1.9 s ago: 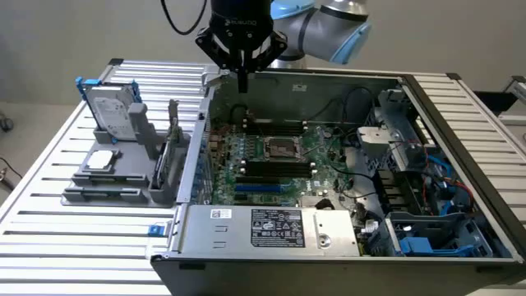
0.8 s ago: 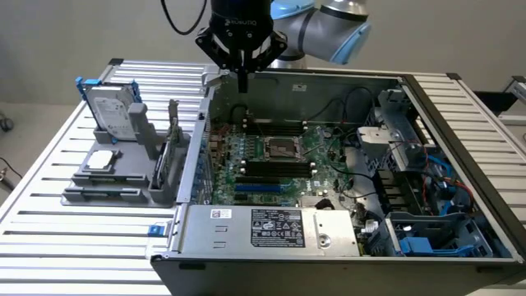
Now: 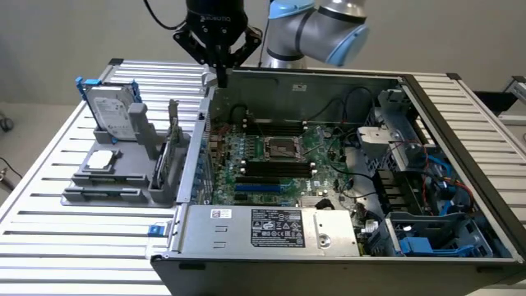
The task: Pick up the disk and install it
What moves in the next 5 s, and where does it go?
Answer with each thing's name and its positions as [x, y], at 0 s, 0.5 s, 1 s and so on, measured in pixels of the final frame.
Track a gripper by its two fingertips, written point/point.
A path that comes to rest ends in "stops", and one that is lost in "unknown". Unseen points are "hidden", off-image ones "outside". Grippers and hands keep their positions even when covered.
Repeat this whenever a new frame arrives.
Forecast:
gripper: [225, 90]/[224, 90] [213, 87]/[212, 87] [200, 84]/[200, 84] [188, 82]/[187, 82] [175, 81]/[175, 81] [163, 78]/[163, 78] [151, 75]/[151, 75] [140, 72]/[140, 72] [129, 70]/[129, 70] [119, 69]/[118, 69] [109, 69]/[108, 69]

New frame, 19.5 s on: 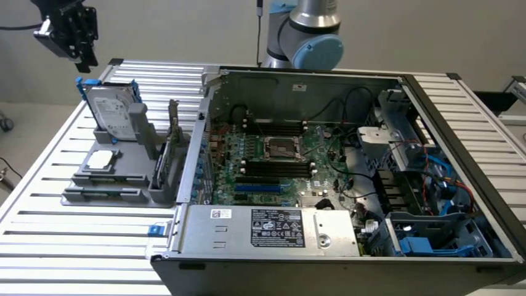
gripper: [94, 69]/[88, 75] [96, 67]/[86, 77] [96, 68]/[85, 80] [96, 71]/[84, 83] [96, 74]/[85, 85] [96, 77]/[85, 88] [98, 80]/[88, 92] [100, 84]/[90, 96] [101, 88]/[92, 99] [103, 91]/[94, 103] [104, 94]/[95, 106]

